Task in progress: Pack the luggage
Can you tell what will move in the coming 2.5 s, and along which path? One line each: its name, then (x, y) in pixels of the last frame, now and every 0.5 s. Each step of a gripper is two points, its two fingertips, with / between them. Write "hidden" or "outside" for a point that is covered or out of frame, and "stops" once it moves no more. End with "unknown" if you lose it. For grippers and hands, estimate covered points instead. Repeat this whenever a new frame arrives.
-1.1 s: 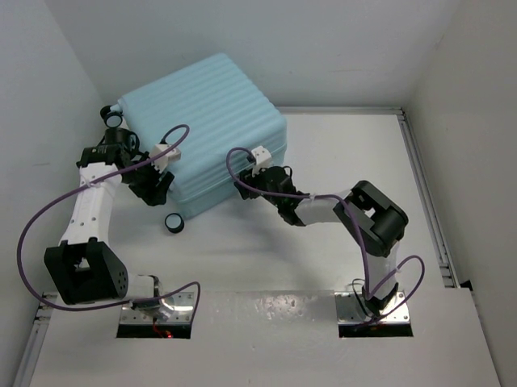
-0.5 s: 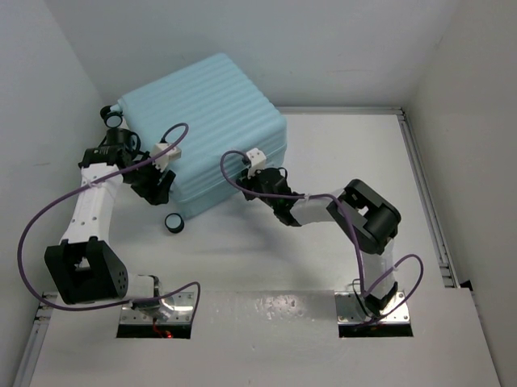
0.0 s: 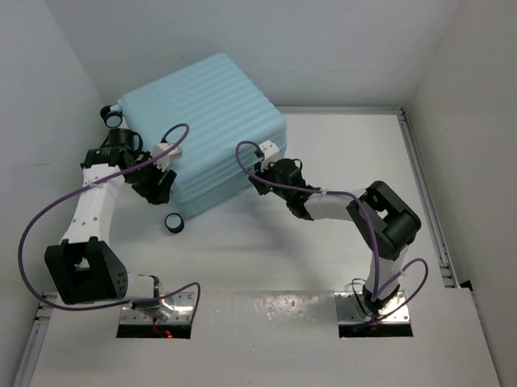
light blue hard-shell suitcase: (202, 135) (199, 132) (196, 126) (194, 125) (192, 125) (190, 125)
robot's left gripper: (153, 189)/(167, 201) (142, 189)/(156, 198) (125, 180)/(139, 186) (118, 178)/(133, 183) (104, 174)/(130, 180) (98, 112)/(130, 118)
robot's right gripper: (251, 175)/(251, 175) (283, 159)/(283, 158) (276, 131)/(276, 131) (259, 107)/(260, 107) (262, 107)/(276, 105) (293, 100)/(317, 95)

